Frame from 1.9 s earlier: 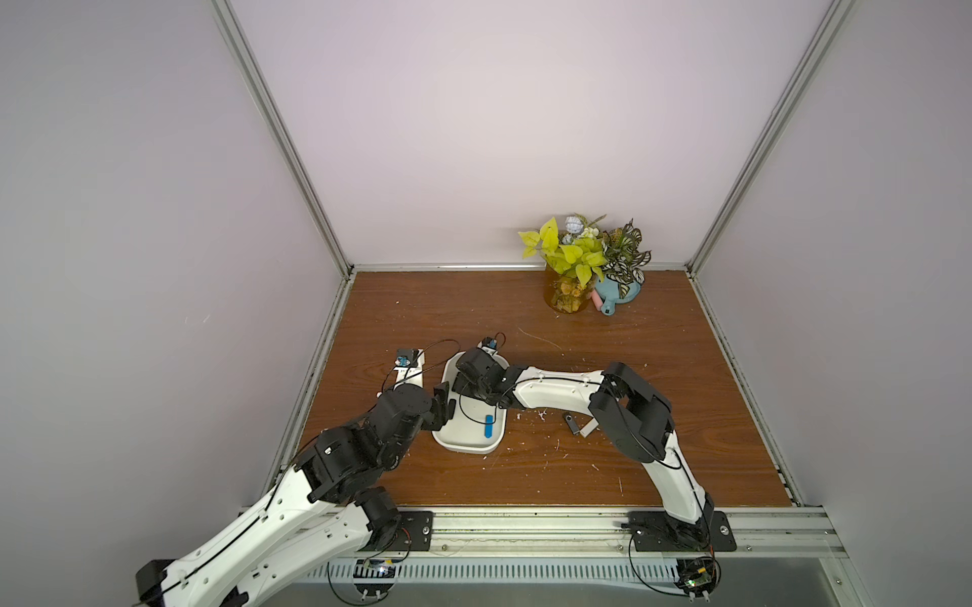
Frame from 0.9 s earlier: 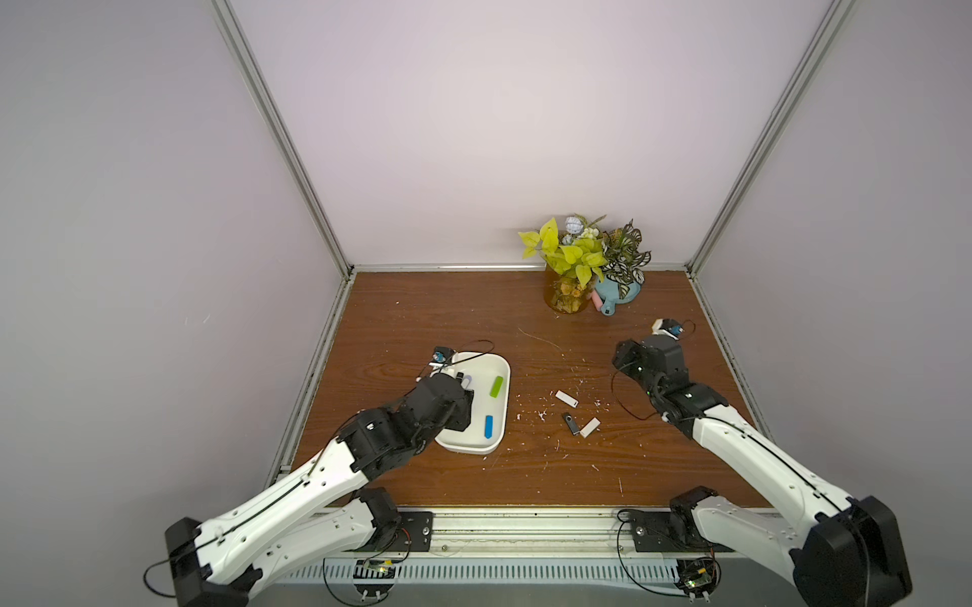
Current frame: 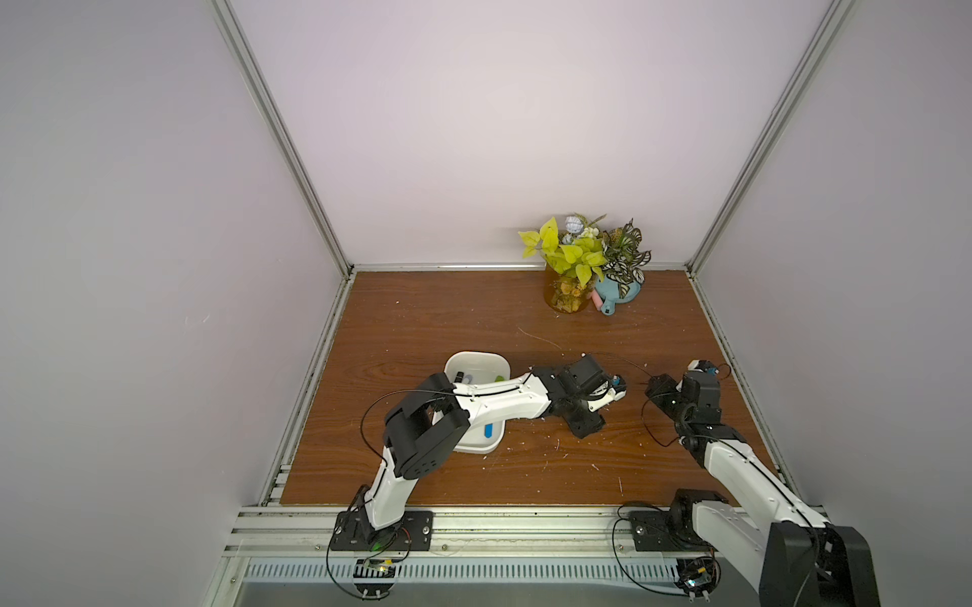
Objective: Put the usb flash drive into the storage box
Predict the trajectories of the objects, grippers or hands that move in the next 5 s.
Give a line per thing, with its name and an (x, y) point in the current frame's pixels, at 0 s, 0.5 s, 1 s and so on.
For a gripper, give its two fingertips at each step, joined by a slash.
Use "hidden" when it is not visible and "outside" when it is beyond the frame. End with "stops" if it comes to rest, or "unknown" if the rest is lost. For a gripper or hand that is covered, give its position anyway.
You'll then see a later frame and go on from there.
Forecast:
left gripper: (598, 413)/(601, 426) (579, 418)/(581, 433) (571, 419)/(569, 437) (572, 420)/(568, 435) (574, 421)/(569, 432) (573, 421)/(569, 430) (519, 399)/(521, 407) (480, 398)/(487, 405) (467, 405)/(475, 411) (459, 405)/(466, 410) (457, 404)/(469, 411)

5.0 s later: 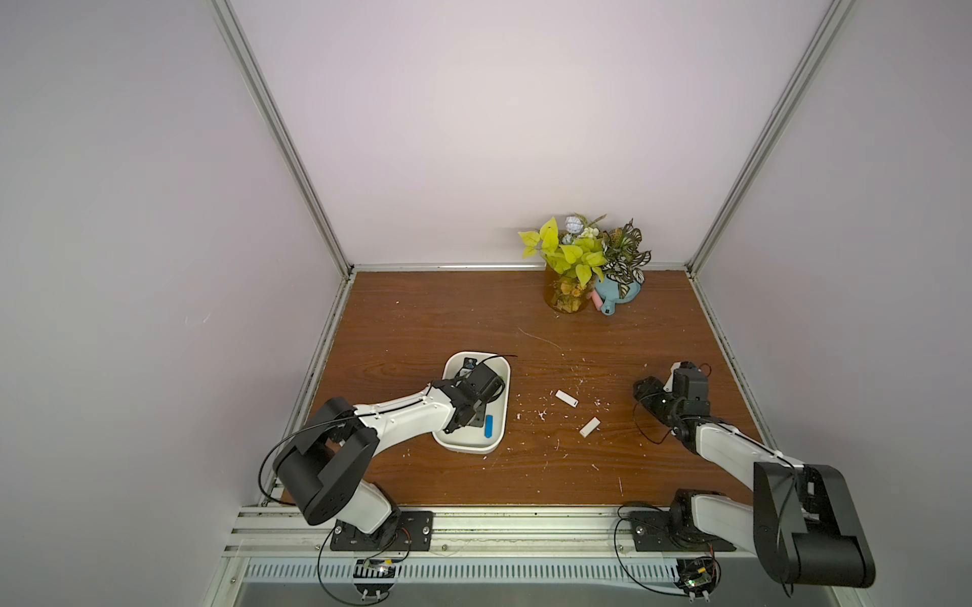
white USB drive: (566, 398) (566, 398) (566, 398) hidden hidden hidden (532, 372) hidden hidden hidden hidden
left gripper: (457, 404)/(469, 411) (461, 391)/(471, 403) (463, 384)/(472, 400) (462, 384)/(471, 401) (462, 384)/(471, 401) (462, 384)/(471, 401) (455, 382)/(462, 400) stops
right gripper: (635, 398)/(639, 382) (604, 387)/(605, 371) (574, 391)/(572, 373) (556, 405)/(552, 386) (556, 410)/(552, 391) (558, 409)/(555, 397) (542, 390)/(540, 382) (491, 392)/(491, 384) (470, 394)/(471, 386) (469, 392)/(472, 381) (472, 388)/(474, 373)

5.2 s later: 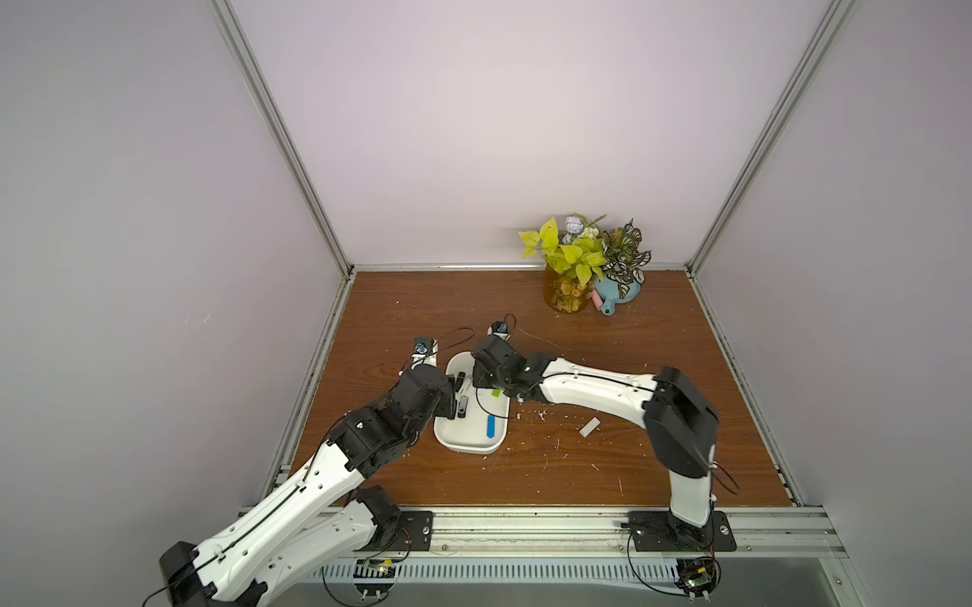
white USB drive: (589, 428) (589, 428) hidden hidden hidden hidden hidden hidden hidden (474, 413) (474, 413)
left gripper: (451, 378)/(457, 401) (521, 395)/(525, 410) (593, 411)/(593, 427) (599, 423)/(603, 439) (591, 422)/(596, 430) (549, 402)/(552, 409) (488, 409)/(493, 415) (472, 413)/(482, 417) (466, 409)/(483, 414) (423, 374)/(471, 365) (365, 377)/(412, 368)
right gripper: (474, 385)/(475, 369) (621, 376)/(630, 360) (640, 382)/(649, 366) (642, 385)/(650, 371) (642, 388)/(650, 372) (640, 391)/(647, 376) (637, 390)/(644, 375) (636, 390)/(642, 375) (634, 390)/(640, 374) (623, 383)/(629, 368) (621, 360)/(656, 359)

